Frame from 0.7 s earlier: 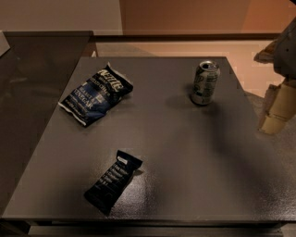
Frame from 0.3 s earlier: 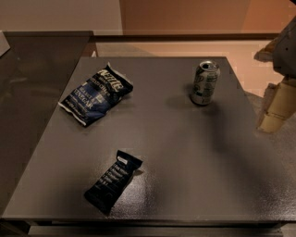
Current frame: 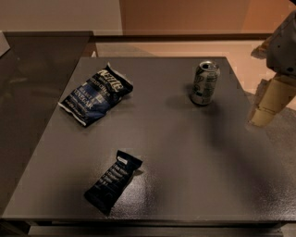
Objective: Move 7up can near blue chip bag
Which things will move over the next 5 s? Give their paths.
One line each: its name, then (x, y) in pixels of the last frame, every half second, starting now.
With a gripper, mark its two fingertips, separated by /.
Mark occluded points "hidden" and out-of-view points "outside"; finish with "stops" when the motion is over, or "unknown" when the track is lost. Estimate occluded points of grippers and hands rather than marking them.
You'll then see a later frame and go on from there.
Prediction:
7up can: (205, 83) (205, 83) (205, 83) (205, 83) (205, 83) (205, 83) (204, 83) (201, 79) (192, 72) (169, 71) (147, 76)
robot gripper: (253, 127)/(252, 54) (236, 116)/(246, 51) (222, 106)/(242, 49) (210, 98)/(235, 55) (204, 92)/(226, 59) (200, 89)/(216, 64) (197, 85)/(207, 69) (194, 79)/(204, 63) (185, 72)/(195, 55) (162, 72)/(173, 54) (141, 78)/(152, 59)

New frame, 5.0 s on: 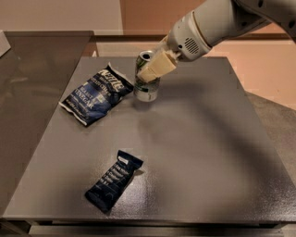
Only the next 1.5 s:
7up can: (147, 76) (138, 83) (129, 89) (123, 93)
robot gripper: (141, 78)/(152, 59) (131, 85)/(142, 65) (122, 92)/(132, 72) (116, 96)/(125, 76)

